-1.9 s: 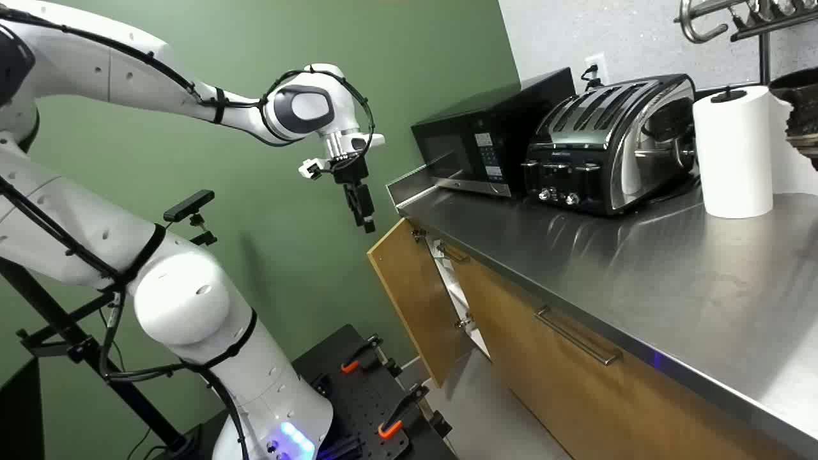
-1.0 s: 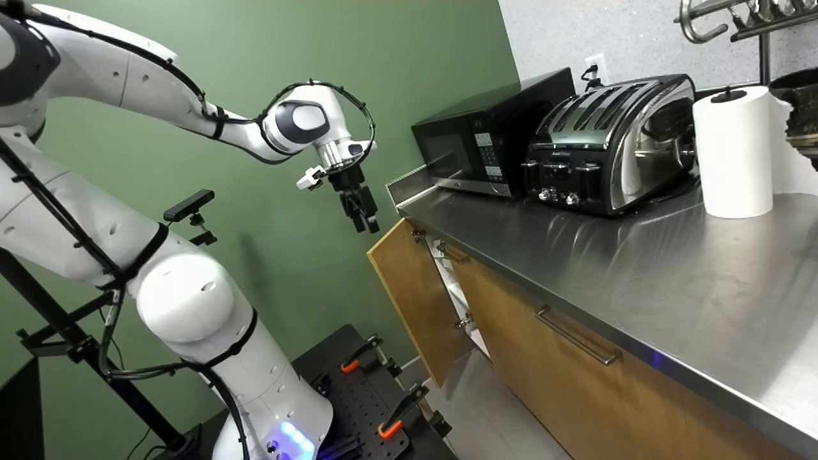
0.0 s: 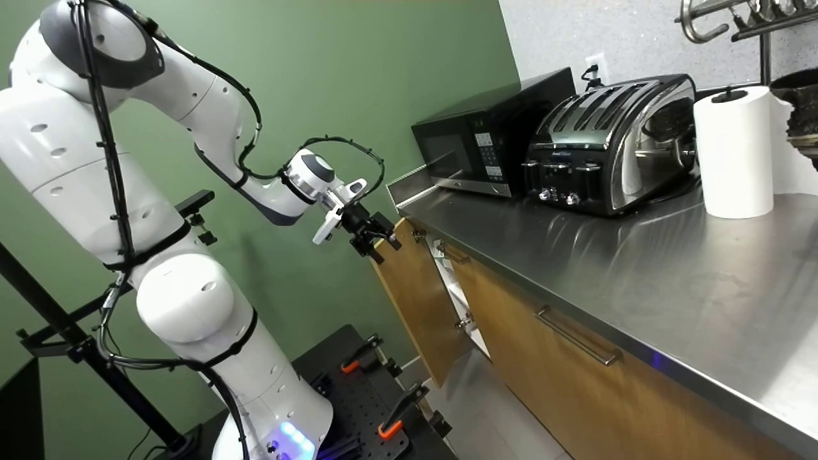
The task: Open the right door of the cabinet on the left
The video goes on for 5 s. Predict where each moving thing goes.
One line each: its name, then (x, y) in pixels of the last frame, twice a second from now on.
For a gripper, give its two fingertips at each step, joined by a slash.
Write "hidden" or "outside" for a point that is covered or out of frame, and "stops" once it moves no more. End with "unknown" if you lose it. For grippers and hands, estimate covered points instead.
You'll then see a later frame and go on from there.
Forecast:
gripper: (399, 248)/(382, 261) (396, 245)/(386, 267) (412, 251)/(412, 276) (414, 252)/(415, 278) (406, 247)/(417, 271) (418, 250)/(432, 273) (424, 249)/(437, 271) (444, 248)/(454, 272) (447, 253)/(453, 275) (444, 250)/(450, 272) (449, 247)/(453, 263)

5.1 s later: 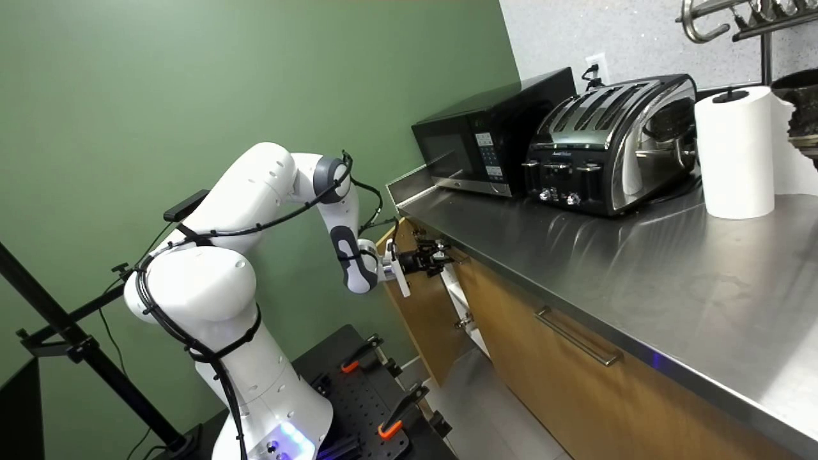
wooden cabinet door with metal handle: (491, 325) (491, 325) (488, 326) (481, 331) (473, 337) (467, 342) stops
gripper: (450, 247)/(453, 260) (451, 248)/(451, 251) (449, 249)/(449, 252) (439, 257)/(439, 260) (421, 280)/(423, 285) (408, 272)/(412, 293) (391, 240)/(394, 267) (402, 223)/(399, 248) (404, 234)/(395, 254) (408, 245)/(399, 251) (403, 263)/(403, 263)

